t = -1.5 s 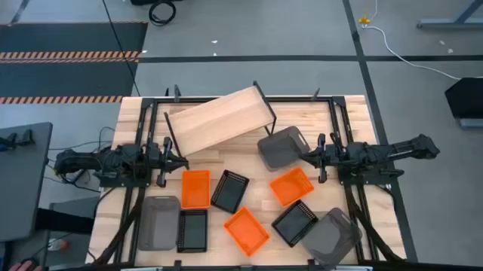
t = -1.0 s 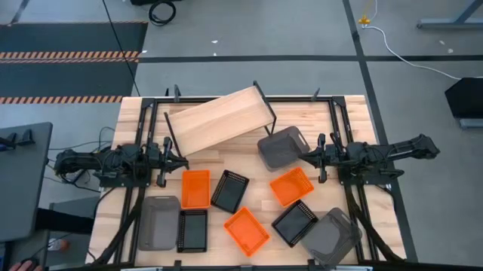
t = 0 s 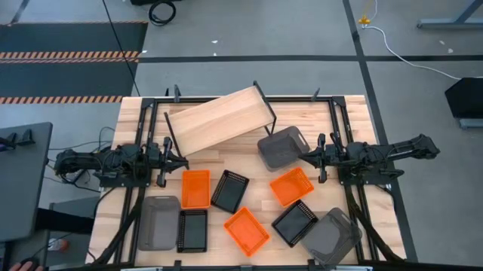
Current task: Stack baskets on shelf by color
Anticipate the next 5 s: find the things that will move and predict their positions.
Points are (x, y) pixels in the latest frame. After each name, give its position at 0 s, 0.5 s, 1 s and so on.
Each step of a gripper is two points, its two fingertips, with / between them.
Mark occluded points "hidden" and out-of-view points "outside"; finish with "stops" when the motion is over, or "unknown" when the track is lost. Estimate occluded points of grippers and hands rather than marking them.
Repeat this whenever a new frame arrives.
robot's left gripper: (188, 162)/(188, 163) (188, 162)/(188, 163) (188, 162)/(188, 163) (188, 162)/(188, 163) (188, 162)/(188, 163) (188, 162)/(188, 163) (188, 162)/(188, 163) (188, 162)/(188, 163) (183, 156)/(183, 158) (181, 182)/(178, 186) (202, 199)/(200, 204)

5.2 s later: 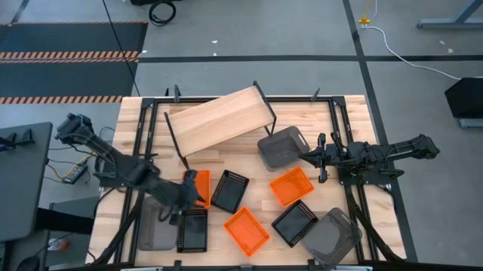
robot's left gripper: (205, 203)/(204, 207) (198, 205)/(196, 215) (197, 198)/(196, 210) (196, 200)/(196, 210) (203, 191)/(203, 200) (208, 184)/(211, 192) (209, 187)/(211, 195) (211, 189)/(213, 197) (203, 194)/(203, 203) (194, 193)/(196, 204) (198, 196)/(200, 207)

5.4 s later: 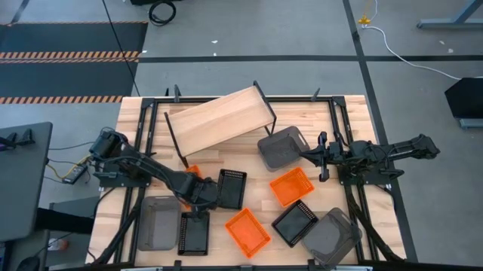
orange plastic basket: (193, 187) (196, 185) (201, 166) (201, 146) (194, 127) stops
robot's left gripper: (199, 196)/(201, 205) (201, 201)/(201, 202) (207, 193)/(207, 194) (208, 153)/(208, 154) (199, 141)/(199, 142) (200, 140)/(201, 142) (196, 138)/(198, 143) (196, 141)/(198, 146) (197, 143)/(199, 148) (207, 135)/(209, 140) (229, 185)/(229, 192)

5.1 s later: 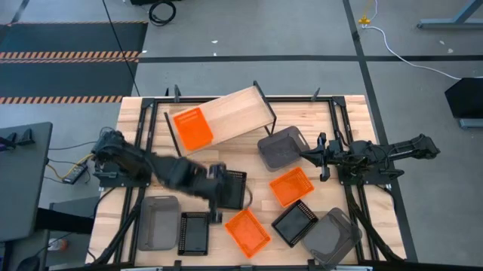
black slotted basket: (231, 189) (231, 189) (231, 189) (232, 187) (233, 184) (233, 182) (234, 181) (236, 178) (244, 169) (238, 124) (224, 108)
robot's left gripper: (231, 198)/(230, 204) (226, 213)/(224, 219) (224, 213)/(223, 218) (221, 209)/(220, 214) (226, 205)/(225, 211) (230, 201)/(229, 208) (231, 192)/(229, 206) (226, 196)/(226, 198) (237, 192)/(237, 192) (239, 143)/(239, 143) (228, 122)/(228, 123)
robot's right gripper: (299, 154)/(299, 153) (301, 150)/(301, 150) (308, 150)/(308, 149) (309, 149)/(308, 149) (313, 151)/(313, 150) stops

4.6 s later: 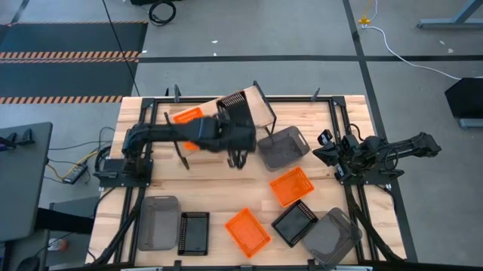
black slotted basket: (236, 114) (221, 106) (216, 113) stops
robot's left gripper: (236, 135)/(236, 135) (226, 122)/(226, 123) (219, 134)/(220, 134) (224, 128)/(226, 131) (224, 128)/(226, 132) (220, 128)/(222, 132) (206, 123)/(208, 127) (190, 133)/(192, 136) (184, 137)/(186, 141) (183, 136)/(185, 140) (192, 128)/(194, 132)

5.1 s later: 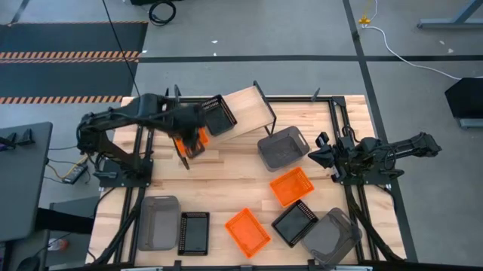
robot's left gripper: (197, 136)/(199, 140) (194, 162)/(195, 166) (193, 153)/(194, 156) (193, 151)/(194, 154) (206, 148)/(208, 152) (201, 143)/(202, 146) (215, 154)/(215, 157) (240, 185)/(240, 188) (246, 185)/(246, 188) (233, 174)/(232, 177) (217, 183)/(216, 185)
robot's right gripper: (308, 155)/(308, 154) (308, 155)/(308, 154) (308, 155)/(308, 154) (308, 155)/(308, 154) (308, 155)/(308, 154) (308, 155)/(308, 155) (306, 152)/(306, 151) (298, 148)/(298, 148) (296, 149)/(295, 149) (277, 142)/(277, 142) (262, 147)/(266, 141)

